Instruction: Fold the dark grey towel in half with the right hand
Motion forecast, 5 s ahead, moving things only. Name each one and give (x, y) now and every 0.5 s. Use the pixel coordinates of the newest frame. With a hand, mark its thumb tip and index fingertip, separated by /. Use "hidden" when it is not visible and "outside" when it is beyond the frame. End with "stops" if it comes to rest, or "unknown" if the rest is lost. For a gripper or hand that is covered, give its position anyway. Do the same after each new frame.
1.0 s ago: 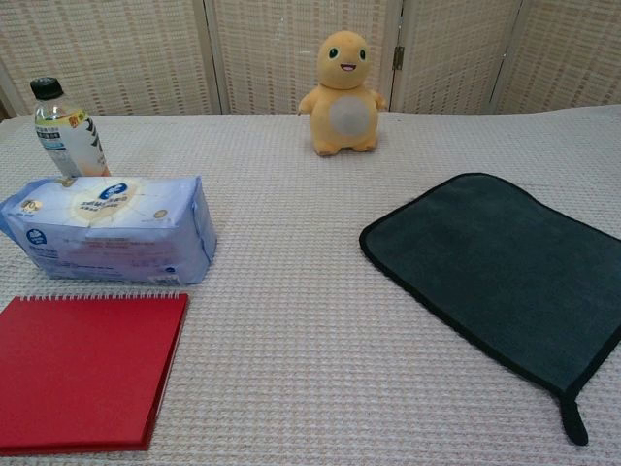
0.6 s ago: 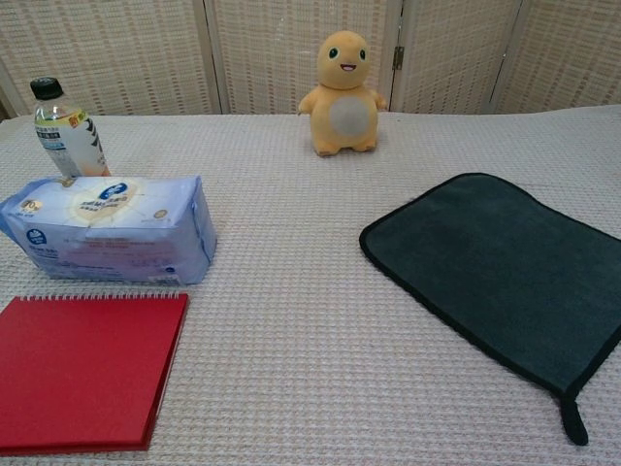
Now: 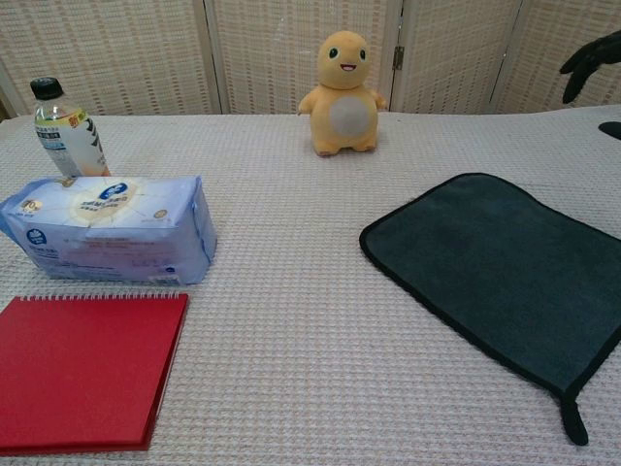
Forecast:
dark grey towel with yellow underside: (512, 271) (512, 271) (512, 271) (512, 271) (512, 271) (513, 271) (513, 270) (529, 275) (553, 290) (559, 294) (560, 295)
right robot hand: (601, 127)/(566, 101) (467, 161)/(444, 145) (413, 202)/(393, 189) (412, 216)/(387, 202) (408, 215)/(398, 208) (409, 213)/(403, 208) (417, 208)/(411, 203) (496, 222)/(488, 216) (585, 307)/(577, 299) (618, 341)/(605, 333) (619, 328)/(578, 320)

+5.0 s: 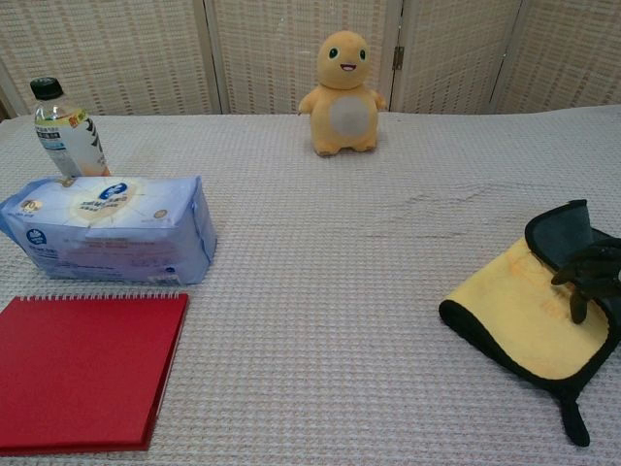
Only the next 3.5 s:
right robot hand: (619, 328)/(578, 320) (619, 248)/(549, 197) (582, 232)/(534, 207) (590, 246)/(551, 225) outside outside outside (619, 277)/(610, 236)

